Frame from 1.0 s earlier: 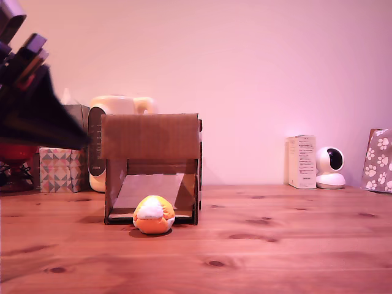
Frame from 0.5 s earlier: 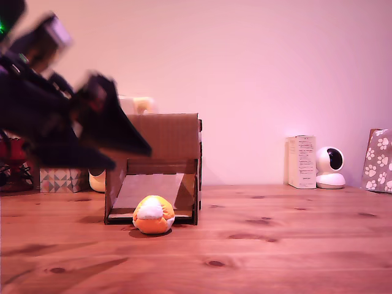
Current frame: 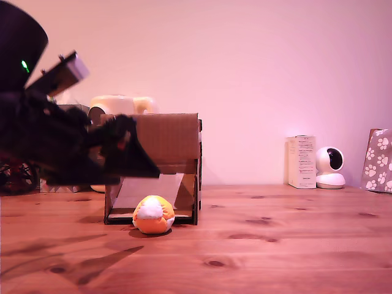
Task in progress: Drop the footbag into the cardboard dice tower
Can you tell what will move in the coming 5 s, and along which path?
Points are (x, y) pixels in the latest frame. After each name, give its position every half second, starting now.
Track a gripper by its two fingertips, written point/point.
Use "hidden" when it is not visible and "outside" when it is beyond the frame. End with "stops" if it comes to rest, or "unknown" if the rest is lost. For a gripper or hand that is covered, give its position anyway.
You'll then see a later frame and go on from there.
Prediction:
orange and white footbag: (154, 215) (154, 215) (156, 214) (149, 174) (126, 104) (133, 54) (150, 63) (162, 88) (162, 116) (156, 171) (151, 216)
gripper: (122, 179)/(159, 170) (135, 205)/(173, 200) (149, 225)/(174, 224) (155, 190)/(161, 188) (134, 114)/(139, 112) (134, 46)/(139, 43) (157, 68)/(162, 66) (165, 100)/(170, 99) (163, 101)/(187, 92) (154, 67)/(163, 63) (147, 74)/(148, 73)

